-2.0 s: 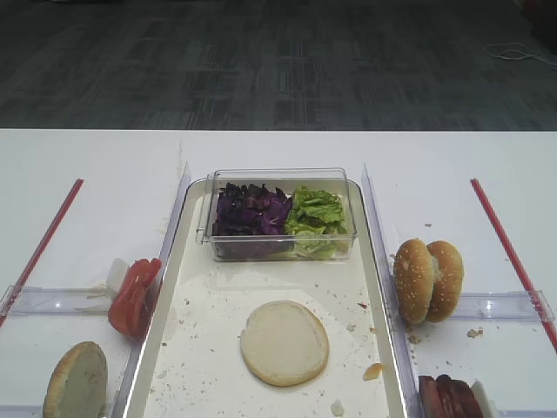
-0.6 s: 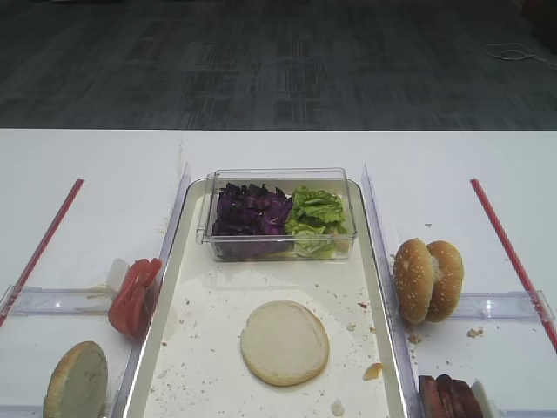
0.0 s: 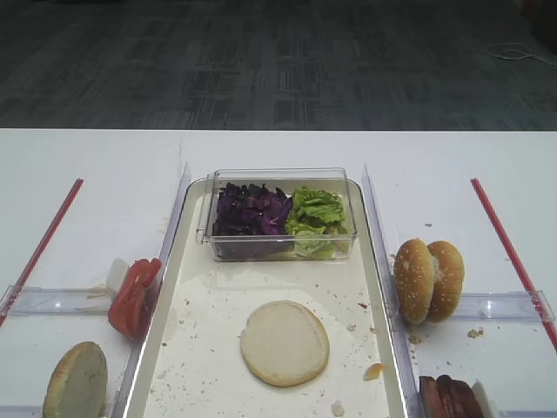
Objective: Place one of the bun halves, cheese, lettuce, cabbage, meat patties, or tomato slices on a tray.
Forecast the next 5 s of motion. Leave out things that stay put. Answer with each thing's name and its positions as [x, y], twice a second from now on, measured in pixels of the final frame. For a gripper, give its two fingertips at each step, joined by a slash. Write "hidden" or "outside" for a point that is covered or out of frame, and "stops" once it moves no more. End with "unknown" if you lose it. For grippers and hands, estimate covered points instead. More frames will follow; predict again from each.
green lettuce leaf: [318, 207] [318, 207] [318, 207] [318, 207] [318, 207] [318, 207] [318, 207] [318, 207] [322, 214] [323, 217] [322, 209]
robot's right gripper: outside outside [510, 208]/outside [489, 180]/[537, 182] [463, 182]/[511, 183] [353, 188]/[396, 182] [298, 200]/[339, 190] [297, 208]/[331, 197] [303, 220]/[333, 209] [319, 221]/[325, 218] [317, 202]/[320, 201]

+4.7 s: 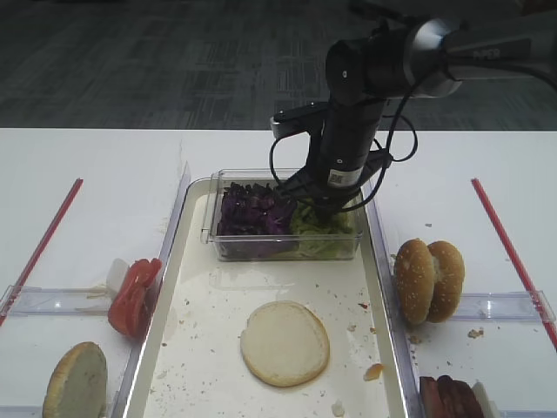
green lettuce leaf: [322, 217] [322, 203] [321, 190] [339, 195] [364, 209] [364, 248] [305, 279] [295, 312] [292, 328] [283, 330] [277, 330]
robot's right gripper: [321, 220]/[323, 219] [314, 178]/[316, 177] [319, 164]/[321, 163] [325, 160]/[328, 159] [366, 195]/[369, 194] [380, 220]/[384, 218] [288, 272]/[291, 270] [287, 309]/[291, 307] [277, 321]/[280, 318] [262, 331]/[292, 309] [253, 337]/[299, 304]

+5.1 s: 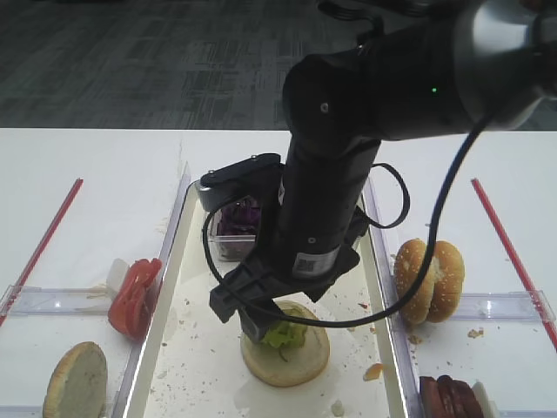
robot's right gripper: [254, 337]/[300, 304] [261, 290]/[311, 258] [369, 221]/[419, 208] [517, 193]/outside [529, 215]/outside outside outside outside outside outside outside

